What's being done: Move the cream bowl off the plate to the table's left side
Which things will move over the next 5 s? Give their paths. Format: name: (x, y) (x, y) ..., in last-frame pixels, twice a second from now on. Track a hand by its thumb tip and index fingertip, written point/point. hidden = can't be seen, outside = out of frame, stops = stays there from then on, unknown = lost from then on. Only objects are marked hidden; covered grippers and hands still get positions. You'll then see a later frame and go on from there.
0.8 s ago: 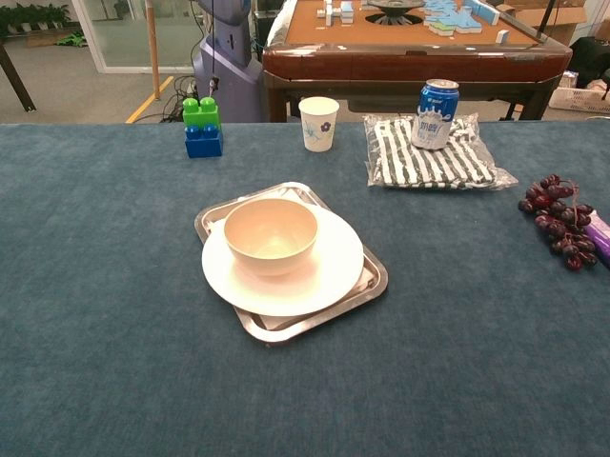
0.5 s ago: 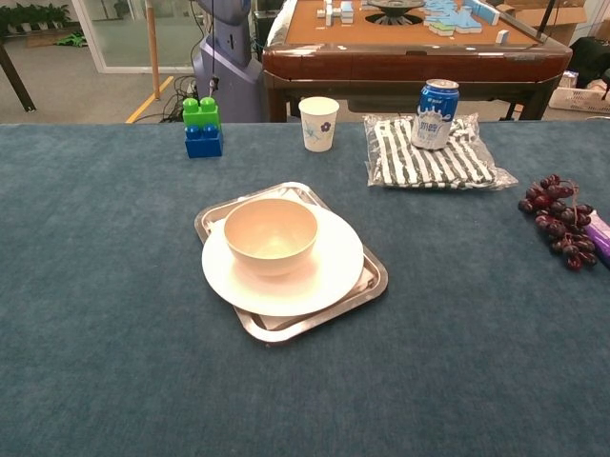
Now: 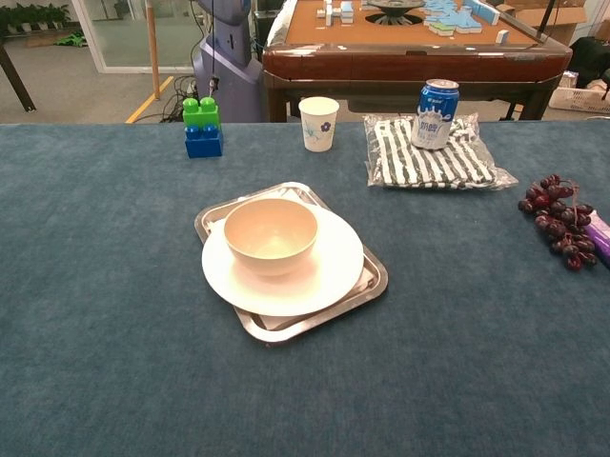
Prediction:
cream bowl: (271, 236) (271, 236) (271, 236) (271, 236) (271, 236) (271, 236) (271, 236) (271, 236) (270, 235) (253, 215) (211, 181)
white five-fingered robot hand: outside (3, 269)/(61, 197) (92, 279)/(145, 214) (169, 273)/(213, 216) (214, 267)/(250, 219) (248, 270)/(279, 228) (264, 277)/(288, 241) (255, 273)/(269, 249) (256, 266)/(259, 252) (246, 242)/(242, 229) (209, 207)/(202, 192)

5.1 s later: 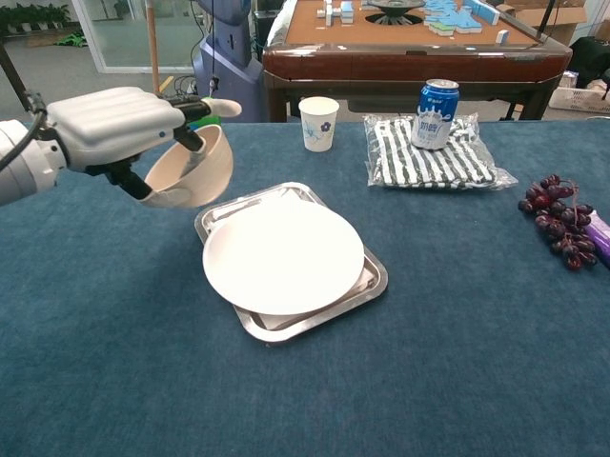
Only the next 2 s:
cream bowl: (190, 168) (135, 189) (112, 202) (109, 206) (109, 208)
white five-fingered robot hand: (188, 194)/(179, 179) (131, 217)/(123, 204) (98, 225)/(111, 205) (58, 215)/(97, 179) (12, 200)/(62, 153)

